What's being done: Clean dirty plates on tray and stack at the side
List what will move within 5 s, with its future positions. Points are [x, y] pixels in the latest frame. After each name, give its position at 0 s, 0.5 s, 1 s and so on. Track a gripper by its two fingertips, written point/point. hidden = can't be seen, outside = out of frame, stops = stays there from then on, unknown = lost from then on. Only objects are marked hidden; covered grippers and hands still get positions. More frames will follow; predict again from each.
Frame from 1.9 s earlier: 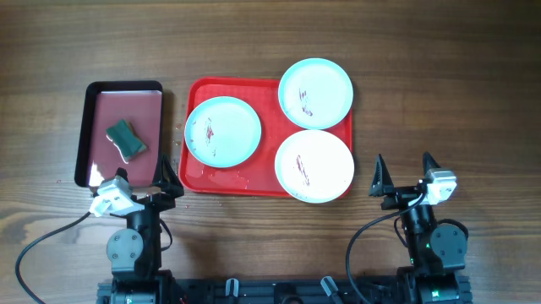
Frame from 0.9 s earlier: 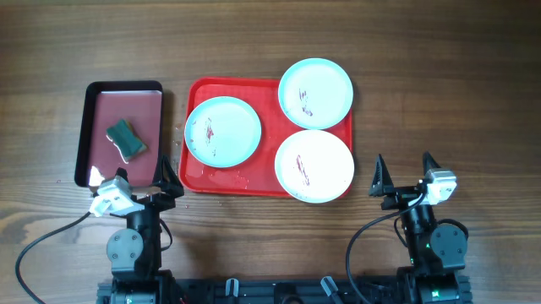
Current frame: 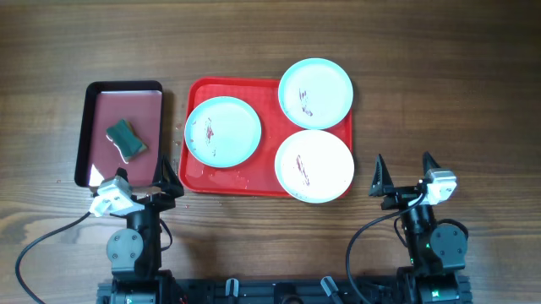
green sponge: [126, 140] [126, 140] [126, 140] [126, 140] [126, 140] [126, 141] [128, 143] [157, 143] [202, 142] [223, 147] [233, 138]
robot's left gripper: [123, 169]/[161, 155] [138, 166]/[175, 156] [118, 146]/[161, 124] [119, 129]/[159, 107] [84, 133]/[119, 104] [107, 148]/[130, 130] [132, 144]/[132, 143] [154, 111]/[154, 111] [203, 137]/[203, 137] [227, 135]/[227, 135] [240, 147]/[240, 147]
robot's right gripper: [380, 156]/[424, 154] [377, 156]/[420, 154] [360, 88]/[403, 81] [273, 91]/[297, 89] [254, 128]/[259, 127] [256, 127]/[257, 127] [256, 127]/[257, 126] [256, 128]/[256, 128] [256, 128]/[257, 128] [259, 125]/[260, 125] [255, 134]/[255, 134]

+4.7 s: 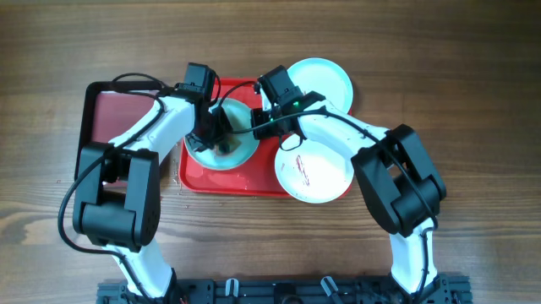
green sponge: [224, 144] [239, 134] [241, 149] [217, 162] [198, 146] [194, 114] [200, 109] [196, 106] [194, 105] [194, 105] [204, 112]
light teal plate: [222, 134] [222, 142] [221, 147] [220, 150] [226, 147] [236, 141] [245, 110] [264, 87] [239, 123] [223, 145] [225, 135]
robot's left gripper: [222, 141]/[222, 141] [246, 136]/[246, 136] [226, 169]/[226, 169] [216, 135]/[216, 135] [227, 165]/[227, 165] [192, 97]/[192, 97] [202, 103]/[202, 103] [191, 100]/[191, 100] stops
robot's right gripper: [256, 127]/[257, 127] [255, 134]/[255, 134] [251, 138]/[251, 138] [253, 134]/[254, 134] [256, 133]/[256, 133] [264, 140]/[264, 140] [279, 108]/[279, 108] [291, 86]/[291, 85] [272, 105]/[273, 105] [246, 132]/[262, 127] [252, 127]/[252, 127]

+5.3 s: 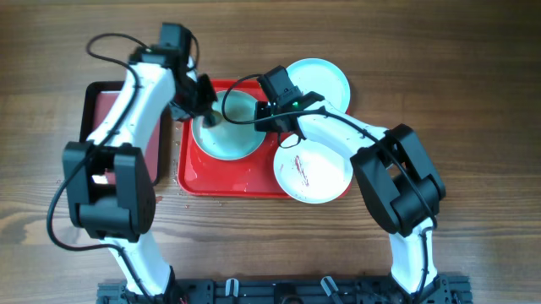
green sponge: [211, 117] [222, 124] [206, 94] [201, 100] [197, 100] [200, 102] [204, 107] [208, 109] stops
light teal plate: [229, 125] [237, 115] [245, 119] [265, 94] [273, 79] [320, 93] [395, 120] [408, 127] stops
white plate: [314, 166] [314, 166] [314, 166] [314, 166] [314, 166] [314, 166] [314, 166] [314, 166] [314, 166] [284, 169] [252, 160]
robot's left gripper: [208, 111]/[208, 111] [213, 117]/[213, 116] [197, 77]/[197, 77] [189, 92]/[189, 91] [193, 92]/[193, 92] [193, 93]/[193, 93] [199, 100]/[200, 100] [206, 101]/[206, 101] stops
robot's right gripper: [265, 121]/[266, 121] [269, 118]/[270, 118] [281, 120]/[281, 120] [299, 98]/[299, 98] [299, 73]/[299, 73] [285, 106]/[285, 106] [452, 125]/[452, 125] [420, 115]/[430, 121] [348, 160]/[360, 161] [340, 170]/[341, 170] [283, 159]/[283, 159]

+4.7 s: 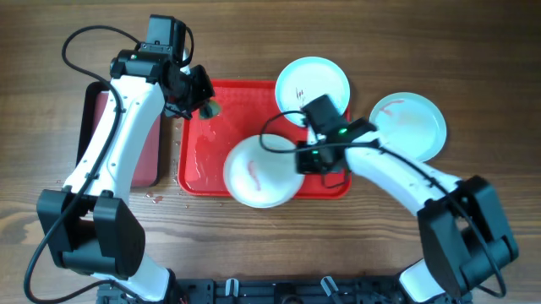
green sponge: [209, 109] [209, 106] [216, 135] [229, 156] [227, 146] [238, 135] [223, 151] [247, 144] [234, 135] [208, 127] [216, 130]
white plate: [264, 171] [243, 154] [241, 152] [240, 152] [240, 142] [239, 141] [234, 154] [235, 153] [254, 144] [277, 133] [285, 109]
robot's left gripper: [205, 100]/[205, 100] [205, 98]/[205, 98] [213, 124]/[213, 124] [229, 151]/[230, 151] [221, 167]/[222, 167] [230, 120]/[230, 120] [218, 137]/[218, 137] [251, 158]/[251, 158] [193, 119]/[193, 119] [204, 120]/[204, 120] [216, 122]/[216, 122]
robot's right gripper: [299, 165]/[299, 165] [276, 155]/[285, 157] [278, 148]/[279, 149] [275, 149]/[275, 149] [269, 152]/[269, 152] [273, 146]/[273, 146] [270, 149]/[270, 149] [271, 148]/[271, 148] [270, 151]/[271, 151] [313, 127]/[313, 127] [308, 105]/[308, 105]

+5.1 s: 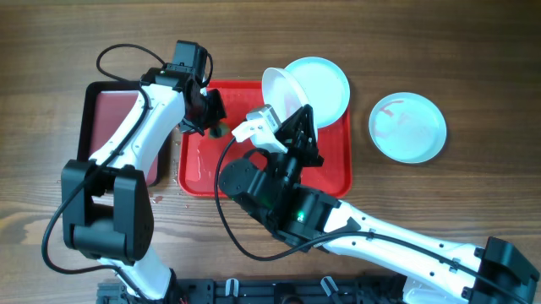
green sponge: [218, 130] [218, 132] [218, 132] [218, 132] [218, 132] [218, 132] [223, 132] [236, 133] [249, 146] [242, 120] [242, 119]
white plate: [287, 105] [307, 147] [414, 122] [411, 124] stops
pale blue plate: [313, 92] [313, 92] [310, 96] [297, 113] [283, 131] [278, 138] [269, 141] [256, 134] stops
robot's left gripper: [216, 122]/[216, 122] [215, 124]/[216, 124] [215, 124]/[216, 124] [215, 124]/[216, 124] [215, 124]/[215, 124] [215, 124]/[215, 124] [215, 124]/[216, 124] [230, 123]/[230, 123] [239, 139]/[239, 139] [252, 112]/[252, 112] [269, 145]/[269, 145]
robot's right gripper: [308, 105]/[308, 105] [325, 126]/[325, 126] [448, 149]/[450, 151] [328, 108]/[344, 114] [308, 154]/[313, 156] [296, 119]/[310, 110] [293, 146]/[301, 148] [290, 140]/[290, 140] stops

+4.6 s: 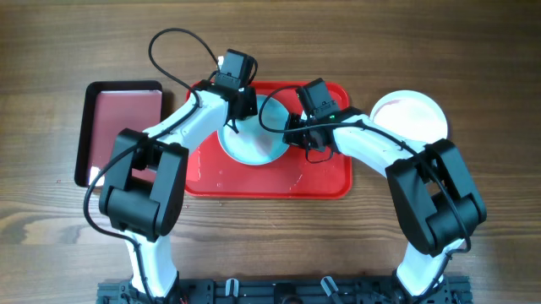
green sponge: [240, 112] [243, 120] [244, 126] [238, 124] [228, 122] [208, 123] [221, 130] [221, 129] [214, 129] [196, 127] [142, 152]
pale blue plate: [254, 130] [253, 133] [251, 135] [252, 135] [259, 133] [292, 119] [306, 96] [309, 113] [335, 123] [396, 125] [408, 126]
robot's left gripper: [241, 105]/[241, 105] [280, 143]/[280, 143] [224, 129]/[224, 129] [249, 149]/[249, 149] [212, 109]/[213, 109] [209, 116]/[209, 116] [218, 123]/[219, 123] [219, 123]/[219, 123] [219, 122]/[219, 122] [213, 122]/[213, 122] [120, 156]/[139, 141]
robot's right gripper: [289, 138]/[290, 138] [288, 139]/[288, 139] [286, 139]/[287, 139] [286, 140]/[287, 140] [288, 140]/[288, 140] [335, 118]/[335, 118] [334, 93]/[334, 93] [331, 97]/[331, 97] [436, 119]/[436, 120] [413, 121]/[437, 137] [322, 106]/[354, 108]

